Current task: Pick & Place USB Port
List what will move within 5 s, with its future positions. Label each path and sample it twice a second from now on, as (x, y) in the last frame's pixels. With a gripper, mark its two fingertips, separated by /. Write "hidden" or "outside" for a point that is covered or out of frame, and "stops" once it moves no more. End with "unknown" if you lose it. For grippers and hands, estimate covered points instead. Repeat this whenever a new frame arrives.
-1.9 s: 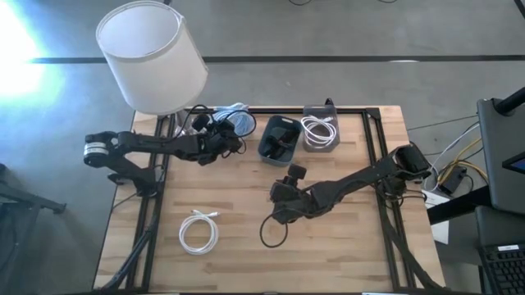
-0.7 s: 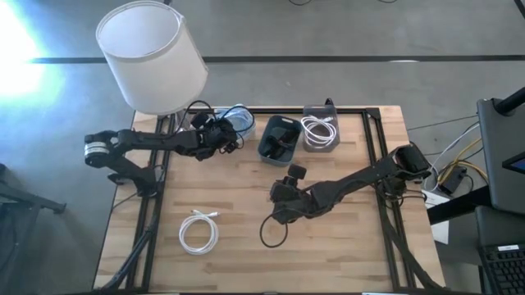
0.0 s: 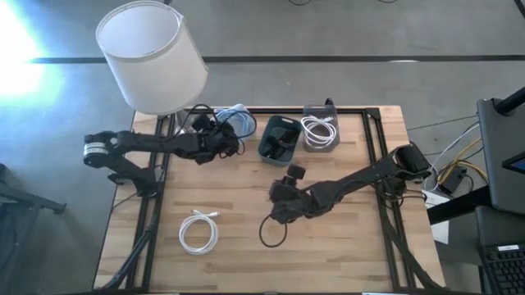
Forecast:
coiled white cable: (199, 233) (199, 233) (199, 233) (202, 235) (219, 220) (230, 201) (236, 191) (237, 192) (239, 192) (240, 187) (242, 186)
robot's left gripper: (219, 121)/(225, 127) (231, 168)/(232, 176) (212, 208)/(211, 216) (206, 217)/(206, 224) (217, 209)/(217, 213) (226, 177)/(228, 180) (226, 177)/(228, 181) (229, 181)/(230, 185) (232, 177)/(233, 181) stops
robot's right gripper: (273, 188)/(275, 181) (266, 183)/(270, 177) (265, 172)/(269, 166) (256, 170)/(258, 164) (249, 179)/(250, 173) (244, 193)/(244, 186) (244, 188)/(246, 179) (245, 190)/(247, 181) (244, 195)/(245, 186) (247, 188)/(247, 185) (247, 187)/(247, 186)

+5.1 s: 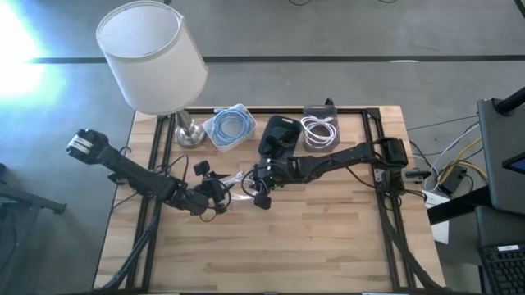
coiled white cable: (243, 186) (271, 171) (286, 146) (319, 113) (320, 120) (320, 120) (320, 120) (320, 121) stops
robot's left gripper: (230, 175)/(234, 183) (227, 169)/(232, 178) (227, 170)/(232, 178) (226, 170)/(231, 179) (225, 170)/(230, 179) (225, 170)/(230, 179) (226, 171)/(231, 179) (218, 158)/(224, 168) (214, 160)/(219, 169) (214, 161)/(219, 169) (202, 149)/(207, 158)
robot's right gripper: (249, 187)/(249, 186) (276, 176)/(277, 175) (296, 151)/(297, 150) (326, 118)/(327, 117) (328, 124)/(331, 123) (320, 123)/(325, 118) (317, 119)/(324, 113) (302, 130)/(308, 124) (323, 128)/(325, 126) (329, 127)/(330, 127) (317, 145)/(318, 144)

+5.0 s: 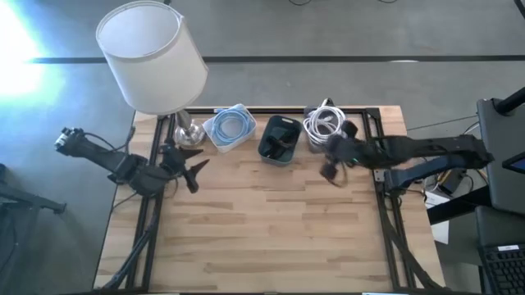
robot's left gripper: (202, 149)/(207, 158) (195, 151)/(199, 161) (197, 158)/(200, 168) (200, 156)/(203, 165) stops
robot's right gripper: (317, 145)/(318, 144) (325, 167)/(325, 166) (338, 165)/(338, 164) (338, 168)/(338, 167) (333, 175)/(333, 174) (331, 178)/(331, 177) stops

